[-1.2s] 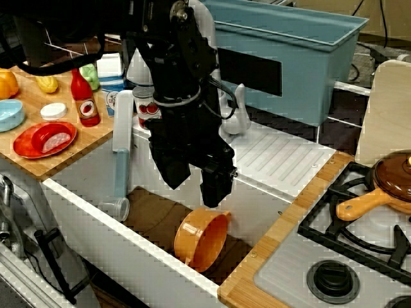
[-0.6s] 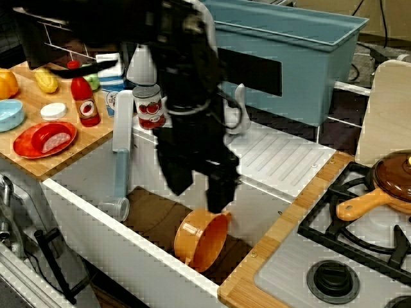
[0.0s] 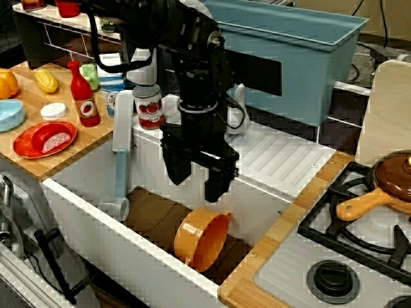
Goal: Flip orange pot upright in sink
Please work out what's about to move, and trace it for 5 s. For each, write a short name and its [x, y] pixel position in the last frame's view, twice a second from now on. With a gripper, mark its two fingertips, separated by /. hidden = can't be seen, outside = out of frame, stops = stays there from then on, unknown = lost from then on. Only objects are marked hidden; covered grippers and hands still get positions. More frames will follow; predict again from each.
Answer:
black robot gripper: [178, 183]/[211, 200] [169, 198]/[203, 216] [176, 211]/[210, 227] [182, 224]/[217, 238] [187, 228]/[223, 241] [189, 228]/[226, 240] [178, 224]/[214, 235] [167, 219]/[202, 230] [157, 214]/[191, 225] [160, 219]/[181, 226] [154, 219]/[188, 229]

